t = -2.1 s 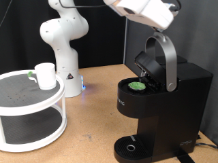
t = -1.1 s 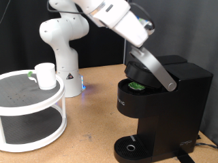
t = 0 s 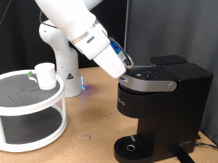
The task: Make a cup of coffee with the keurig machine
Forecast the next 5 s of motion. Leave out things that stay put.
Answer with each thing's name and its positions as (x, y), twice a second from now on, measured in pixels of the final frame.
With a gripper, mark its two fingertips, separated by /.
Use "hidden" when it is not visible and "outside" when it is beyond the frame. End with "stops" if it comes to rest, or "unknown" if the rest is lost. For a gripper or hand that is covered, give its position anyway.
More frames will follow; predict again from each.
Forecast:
gripper: (123, 67)/(123, 67) (121, 76)/(121, 76) (121, 78)/(121, 78) (122, 77)/(122, 77) (128, 67)/(128, 67) (128, 57)/(128, 57) (120, 47)/(120, 47) (116, 43)/(116, 43) (109, 45)/(109, 45) (104, 46)/(104, 46) (100, 46)/(100, 46)

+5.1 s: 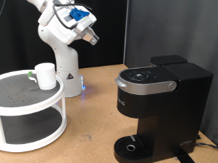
gripper: (99, 45)/(99, 45) (95, 43)/(95, 43) (93, 41)/(93, 41) (79, 34)/(79, 34) (71, 28)/(71, 28) (56, 29)/(56, 29) (41, 23)/(41, 23) (32, 23)/(32, 23) (28, 30)/(28, 30) (30, 38)/(30, 38) (31, 47)/(31, 47)

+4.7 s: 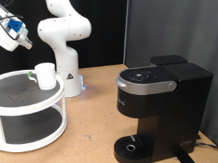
white mug with green tape on handle: (45, 76) (45, 76) (45, 76) (45, 76) (45, 76) (45, 76) (45, 76) (46, 75) (48, 72) (50, 64) (56, 65)
gripper: (31, 42)/(31, 42) (30, 51)/(30, 51) (29, 61)/(30, 57) (32, 69)/(34, 60) (34, 76)/(37, 66) (36, 78)/(38, 68) (36, 78)/(37, 69) (37, 75)/(37, 70) (37, 73)/(38, 72) (39, 67)/(39, 67) (40, 59)/(40, 58)

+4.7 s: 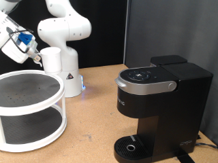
white mug with green tape on handle: (50, 60) (59, 67) (68, 74) (79, 81) (82, 84) (89, 94) (96, 105) (102, 113) (108, 117) (113, 120) (118, 122)
gripper: (39, 63)/(39, 63) (41, 60)/(41, 59) (51, 65)/(51, 64) (61, 75)/(61, 74) (71, 80)/(71, 79) (71, 84)/(72, 83) (80, 95)/(80, 94) (88, 105)/(88, 104) (94, 111)/(94, 110) (99, 115)/(99, 114) (105, 116)/(105, 115)

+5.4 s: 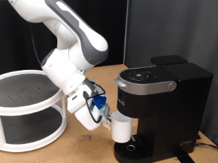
white mug with green tape on handle: (120, 127) (122, 134) (125, 137) (126, 139) stops
gripper: (108, 118)/(108, 117) (110, 125)/(110, 124) (112, 131)/(112, 130) (115, 133)/(115, 131) (113, 134)/(114, 123) (102, 121)/(103, 107) (90, 111)/(93, 97) (91, 105)/(93, 91) (94, 85)/(96, 74) (100, 64)/(101, 56) (104, 50)/(105, 43)

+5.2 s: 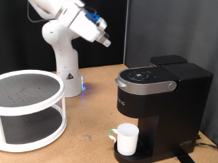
gripper: (104, 50)/(105, 43) (112, 43)/(109, 37) (120, 43)/(115, 35) (127, 37)/(121, 33) (141, 35)/(131, 31) (150, 40)/(138, 34) (153, 51)/(140, 43) (150, 60)/(143, 57) (142, 69)/(142, 69) (139, 74)/(139, 74) (139, 75)/(139, 75)

